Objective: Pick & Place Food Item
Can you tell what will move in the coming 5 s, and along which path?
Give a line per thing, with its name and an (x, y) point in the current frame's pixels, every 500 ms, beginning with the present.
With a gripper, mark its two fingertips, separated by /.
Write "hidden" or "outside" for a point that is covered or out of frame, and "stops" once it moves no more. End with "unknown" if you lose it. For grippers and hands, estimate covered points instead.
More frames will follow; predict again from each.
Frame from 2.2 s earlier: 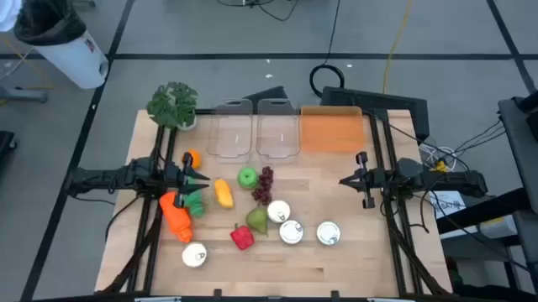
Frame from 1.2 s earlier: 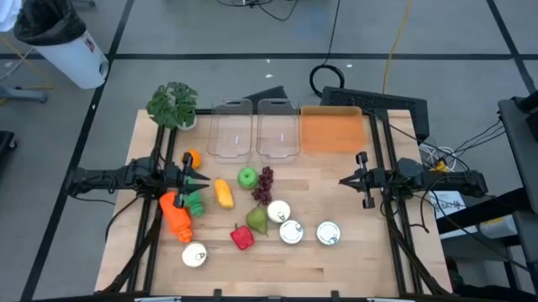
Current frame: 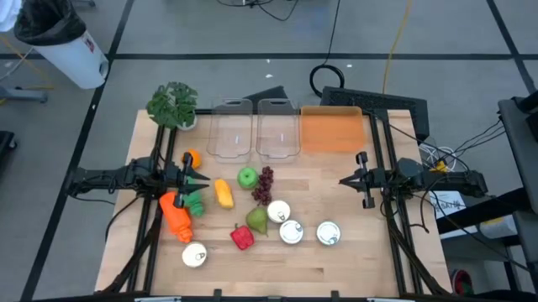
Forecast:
robot's left gripper: (210, 179)/(209, 186) (210, 179)/(209, 186) (210, 179)/(209, 186) (210, 179)/(209, 186) (210, 180)/(209, 186) (210, 178)/(209, 185) (208, 175)/(207, 181) (206, 155)/(207, 160) (195, 139)/(203, 149) (188, 141)/(203, 150) (176, 154)/(193, 157)

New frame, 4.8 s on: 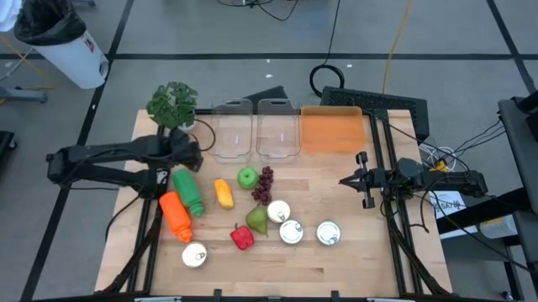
orange fruit: hidden (192, 159) (193, 156) hidden hidden (202, 149) (210, 143) (227, 137) (230, 140) (223, 133) (229, 121)
robot's left gripper: (175, 149)/(192, 155) (181, 158)/(198, 157) (187, 156)/(203, 154) (189, 156)/(204, 156) (190, 157)/(202, 158) (196, 150)/(208, 152) (201, 139)/(212, 143) (223, 131)/(234, 136) (217, 141)/(228, 146) (213, 132)/(225, 136) (222, 118)/(234, 121)

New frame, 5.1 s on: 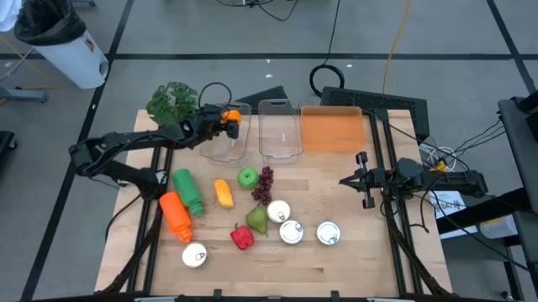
robot's left gripper: (224, 117)/(236, 121) (227, 117)/(239, 120) (231, 119)/(243, 122) (231, 116)/(243, 119) (232, 114)/(247, 120) (224, 117)/(238, 127) (211, 149)/(223, 160) (219, 168)/(229, 181) (229, 164)/(239, 177) (238, 156)/(248, 169) (238, 156)/(248, 169)

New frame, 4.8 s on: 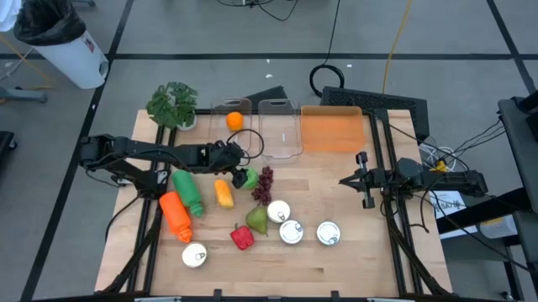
yellow mango: (224, 193) (224, 193) (224, 193) (224, 193) (224, 193) (224, 193) (225, 194) (225, 195) (224, 195) (221, 184) (219, 162)
robot's left gripper: (239, 155)/(248, 169) (239, 158)/(248, 172) (235, 159)/(245, 172) (220, 174)/(230, 186) (214, 194)/(230, 197) (216, 196)/(232, 196) (214, 199)/(230, 202) (213, 200)/(229, 205) (213, 198)/(224, 203) (213, 190)/(223, 194) (216, 170)/(226, 174)

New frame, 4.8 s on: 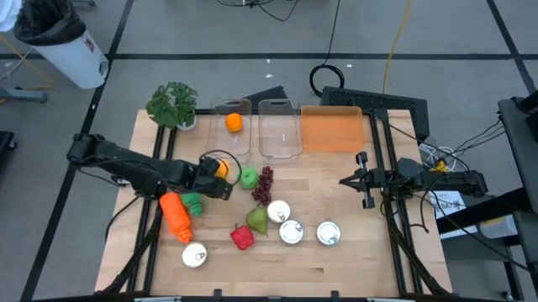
yellow mango: (219, 173) (219, 147) (219, 121) hidden hidden hidden hidden (220, 133) stops
robot's left gripper: (216, 178)/(226, 183) (217, 157)/(228, 161) (220, 125)/(230, 128) (222, 128)/(233, 129) (217, 126)/(228, 127) (215, 124)/(229, 126) (212, 121)/(226, 122) (220, 115)/(234, 118) (242, 146)/(252, 158) (243, 188)/(246, 206) (242, 222)/(236, 243)

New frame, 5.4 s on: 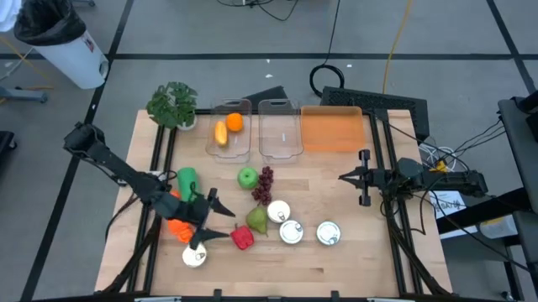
robot's left gripper: (235, 215)/(229, 234) (221, 188)/(215, 206) (216, 174)/(212, 192) (216, 171)/(213, 189) (214, 163)/(215, 180) (214, 163)/(215, 181) (219, 164)/(220, 182) (235, 171)/(238, 189) (242, 167)/(248, 182) stops
robot's right gripper: (338, 178)/(338, 178) (342, 181)/(342, 181) (348, 176)/(348, 176) (349, 174)/(349, 174) (349, 157)/(349, 157) (345, 155)/(346, 150) (336, 162)/(337, 153) (336, 161)/(337, 152) (332, 166)/(334, 157) stops

